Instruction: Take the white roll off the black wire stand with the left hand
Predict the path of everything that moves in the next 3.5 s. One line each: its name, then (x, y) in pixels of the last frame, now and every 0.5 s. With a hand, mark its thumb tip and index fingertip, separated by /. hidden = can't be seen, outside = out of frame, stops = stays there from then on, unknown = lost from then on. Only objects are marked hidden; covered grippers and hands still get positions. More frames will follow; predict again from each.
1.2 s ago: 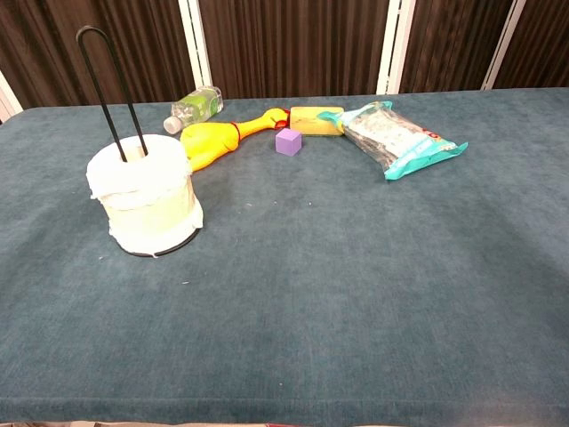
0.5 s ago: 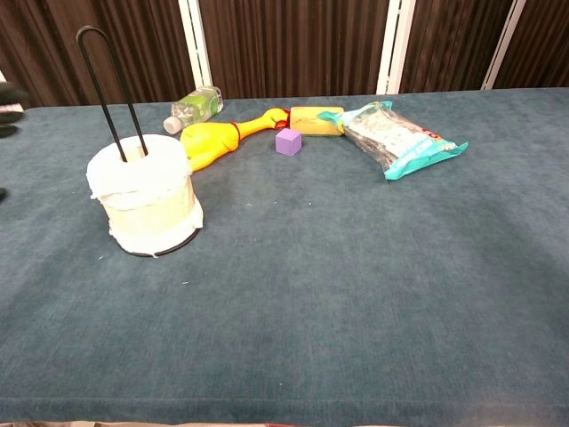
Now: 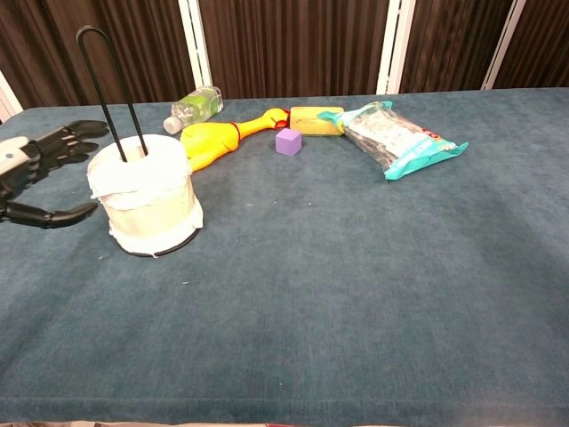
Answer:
white paper roll: (147, 195) (148, 194) (144, 172) (116, 86) (41, 10) (10, 39) (48, 144) (62, 179)
black wire stand: (136, 157) (137, 157) (141, 152) (146, 146) stops
left robot hand: (97, 206)/(108, 125) (130, 200)/(132, 134) (132, 163)/(122, 110) (94, 60)/(81, 40) outside outside (53, 163)/(50, 124) (38, 156)/(20, 94)

